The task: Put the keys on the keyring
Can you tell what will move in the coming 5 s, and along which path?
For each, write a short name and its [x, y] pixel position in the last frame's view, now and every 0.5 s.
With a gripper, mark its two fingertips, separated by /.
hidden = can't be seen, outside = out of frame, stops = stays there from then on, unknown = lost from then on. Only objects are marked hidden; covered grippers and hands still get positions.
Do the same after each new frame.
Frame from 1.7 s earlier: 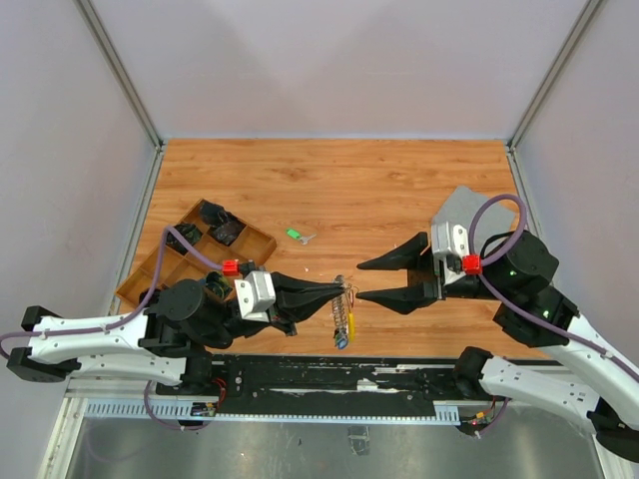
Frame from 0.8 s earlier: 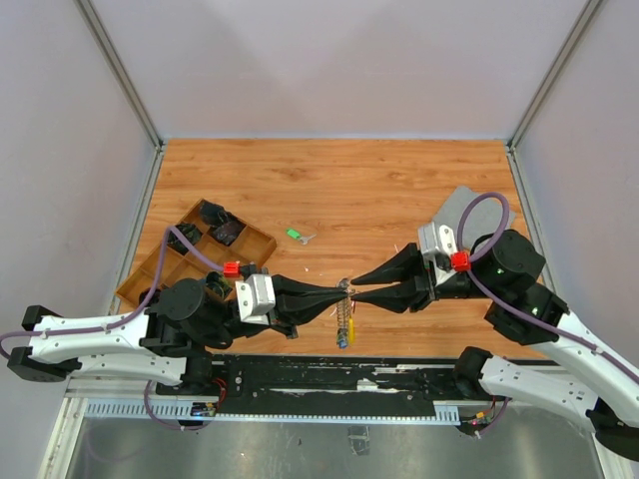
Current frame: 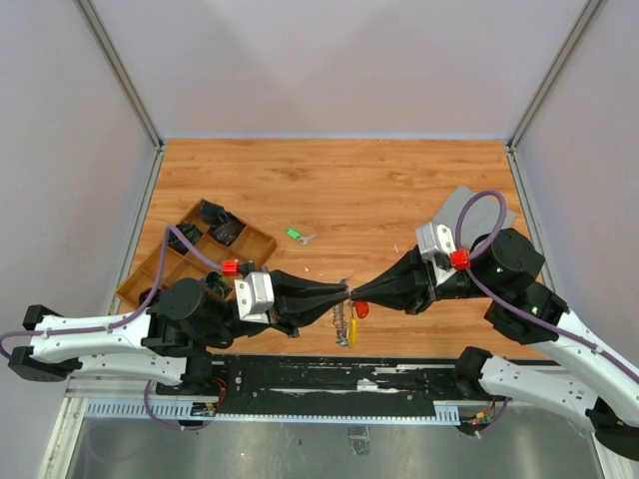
large keyring with yellow grip and tagged keys: [345, 314] [361, 314] [373, 315] [368, 322] [366, 330] [364, 334] [349, 310] [333, 287] [327, 277] [333, 287] [329, 280]
robot's left gripper: [348, 290]/[350, 295] [345, 279]/[353, 306] [354, 291]/[362, 317] [367, 300]/[374, 325] [372, 314]/[373, 320] [372, 314]/[372, 314] [347, 288]/[347, 288] [333, 269]/[333, 269] [329, 258]/[329, 258] stops
robot's right gripper: [350, 293]/[349, 292] [369, 289]/[369, 288] [380, 301]/[380, 300] [377, 318]/[377, 317] [374, 317]/[374, 316] [374, 319]/[373, 313] [382, 287]/[389, 267] [373, 241]/[386, 231] [344, 252]/[352, 243] [334, 254]/[338, 247] [336, 253]/[337, 251]

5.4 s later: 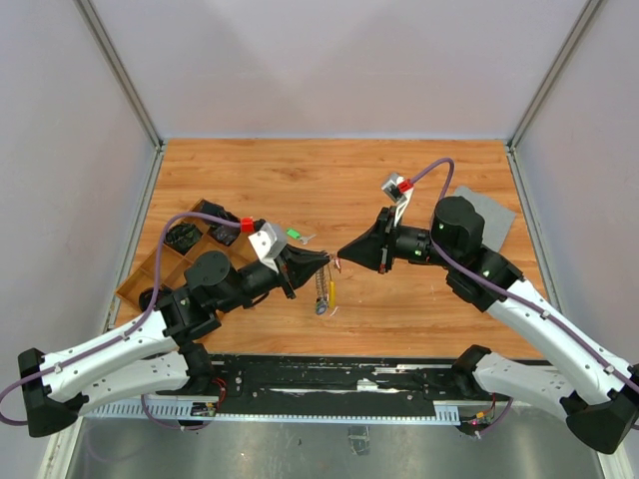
large keyring with yellow grip and tagged keys: [326, 284] [331, 282] [326, 280] [330, 287] [333, 286] [331, 288] [329, 289] [332, 293] [341, 293] stops
robot's left gripper: [329, 257]/[329, 257] [329, 257]/[329, 257] [329, 255]/[329, 255] [330, 258]/[330, 258] [331, 258]/[331, 258] [331, 257]/[331, 257] [331, 259]/[331, 259] [334, 262]/[334, 262] [342, 266]/[342, 266] stops
robot's right gripper: [338, 253]/[339, 252] [339, 255]/[339, 254] [340, 260]/[341, 259] [341, 260]/[347, 249] [338, 257]/[339, 254] [339, 258]/[340, 257] [340, 259]/[340, 259] [347, 262]/[354, 251] [355, 266]/[358, 250] [354, 274]/[355, 259] [349, 276]/[349, 264]

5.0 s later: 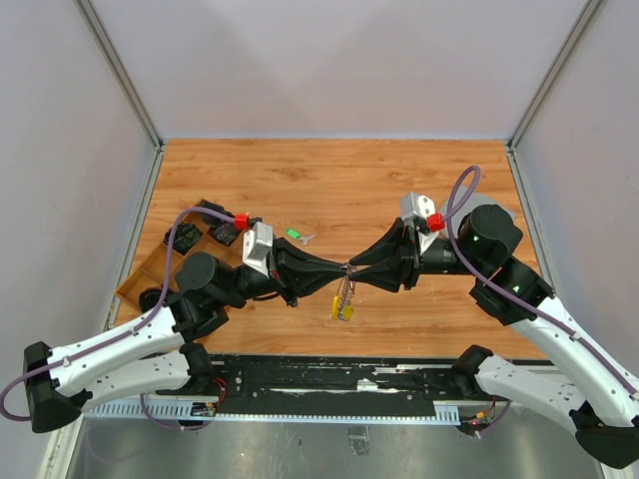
large keyring with yellow grip and tagged keys: [344, 295] [340, 298] [340, 298] [351, 296] [364, 302] [375, 309] [371, 312] [368, 313] [368, 312] [361, 310] [354, 308]
robot's left gripper: [345, 269]/[345, 269] [346, 269]/[346, 269] [346, 267]/[346, 267] [345, 266]/[347, 276] [350, 257]/[354, 273] [360, 272]/[363, 289] [371, 281]/[373, 299] [375, 288]/[375, 294] [375, 291]/[375, 295] [373, 291]/[373, 291] [357, 282]/[357, 282]
robot's right gripper: [349, 276]/[349, 264] [347, 276]/[347, 268] [347, 273]/[347, 272] [355, 273]/[355, 272] [372, 282]/[372, 281] [383, 293]/[383, 292] [379, 293]/[379, 292] [377, 295]/[377, 294] [377, 294]/[377, 293] [376, 291]/[377, 284] [377, 283]/[384, 272]

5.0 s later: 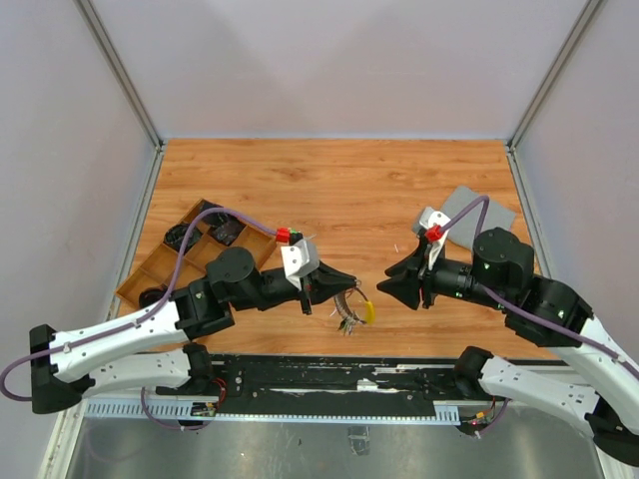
large keyring with yellow grip and tagged keys: [353, 307] [353, 308] [349, 306] [347, 309] [350, 310] [353, 312] [353, 314] [351, 314] [354, 314] [370, 307] [383, 316]
robot's right gripper: [376, 284]/[383, 272] [365, 285]/[370, 270] [355, 296]/[358, 276] [356, 292]/[358, 277] [358, 292]/[359, 278] [356, 297]/[357, 284] [366, 296]/[367, 281] [358, 294]/[358, 288] [357, 294]/[357, 293] [375, 286]/[376, 286] [396, 296]/[396, 296]

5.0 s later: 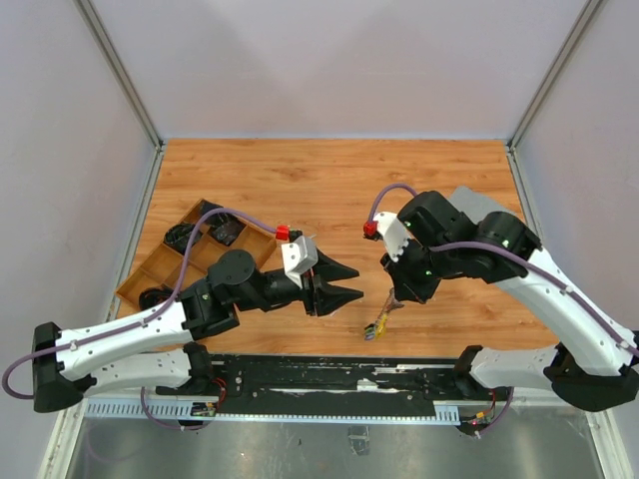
large keyring with yellow grip and tagged keys: [383, 316] [384, 310] [376, 322] [366, 322] [375, 317] [362, 312] [365, 305] stops
robot's left gripper: [358, 274]/[363, 292] [367, 279]/[371, 297] [377, 286]/[378, 303] [380, 292]/[380, 306] [379, 301]/[379, 301] [368, 288]/[368, 288] stops
robot's right gripper: [397, 297]/[398, 296] [394, 301]/[395, 300] [385, 303]/[385, 303] [381, 304]/[382, 303] [381, 305]/[384, 294] [384, 304]/[389, 285] [366, 303]/[370, 284] [363, 300]/[366, 289] [368, 293]/[369, 292] [373, 290]/[374, 289] [372, 287]/[372, 286]

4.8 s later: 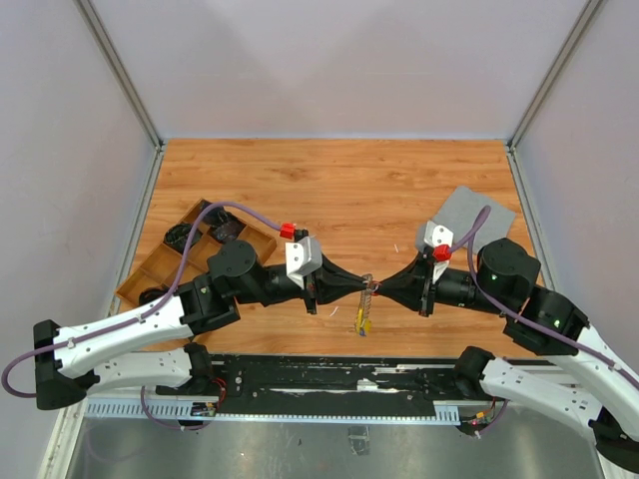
large keyring with yellow grip and tagged keys: [365, 306] [356, 300] [345, 297] [332, 304] [346, 308] stops
robot's left gripper: [367, 285]/[367, 285] [365, 280]/[365, 280] [346, 274]/[346, 274] [345, 281]/[345, 281] [379, 294]/[381, 298] [361, 276]/[367, 285] [331, 278]/[338, 285] stops
robot's right gripper: [374, 287]/[374, 286] [374, 292]/[379, 279] [388, 279]/[402, 260] [402, 272]/[420, 253] [421, 267]/[445, 253] [410, 272]/[429, 265] [382, 314]/[396, 313] [382, 307]/[392, 308] [380, 302]/[387, 303] [379, 302]/[381, 303] [381, 299]/[382, 299]

